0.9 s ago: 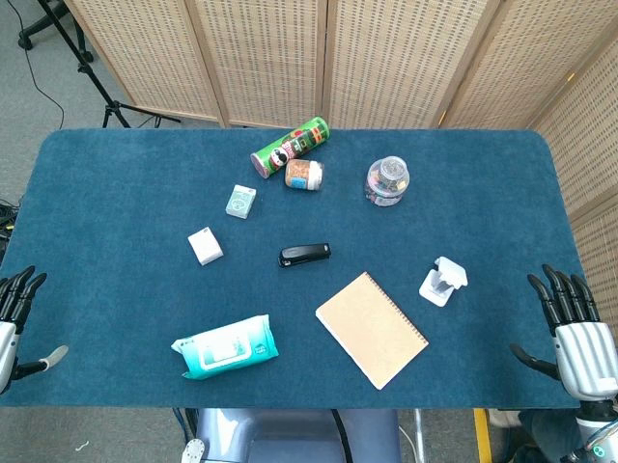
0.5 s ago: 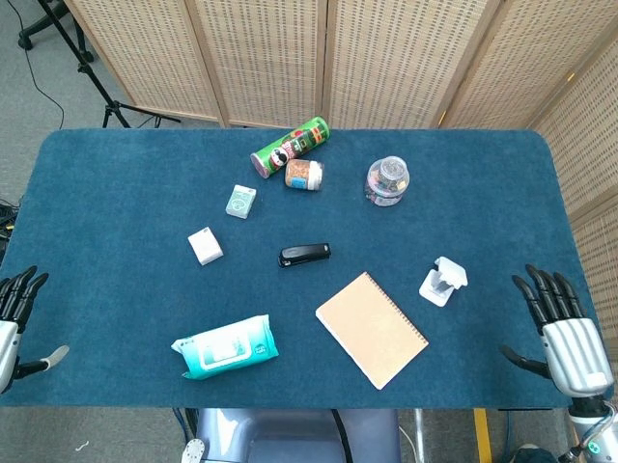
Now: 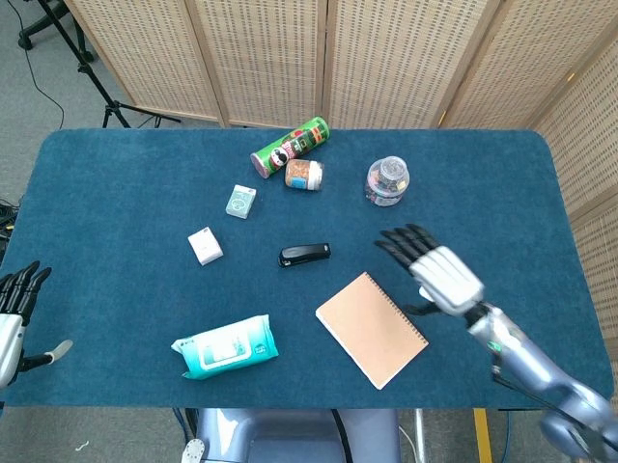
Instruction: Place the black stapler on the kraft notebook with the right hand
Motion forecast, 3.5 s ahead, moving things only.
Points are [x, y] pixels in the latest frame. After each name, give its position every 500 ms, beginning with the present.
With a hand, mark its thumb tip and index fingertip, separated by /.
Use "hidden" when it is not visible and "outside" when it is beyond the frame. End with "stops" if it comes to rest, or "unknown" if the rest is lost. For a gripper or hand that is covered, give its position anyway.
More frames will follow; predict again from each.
black stapler: [304, 255] [304, 255] [304, 255] [302, 253] [349, 287] [373, 322] [364, 323] [364, 332]
left robot hand: [71, 341]/[50, 269] [59, 328]/[29, 255] [55, 322]/[23, 250] [57, 321]/[26, 250] [68, 331]/[44, 258] [74, 336]/[54, 263] stops
right robot hand: [402, 309]/[376, 242] [345, 282]/[317, 231] [323, 267]/[309, 238] [319, 260]/[310, 241] [364, 293]/[358, 277] [389, 328]/[384, 311] [378, 331]/[375, 313] [379, 356]/[361, 294]

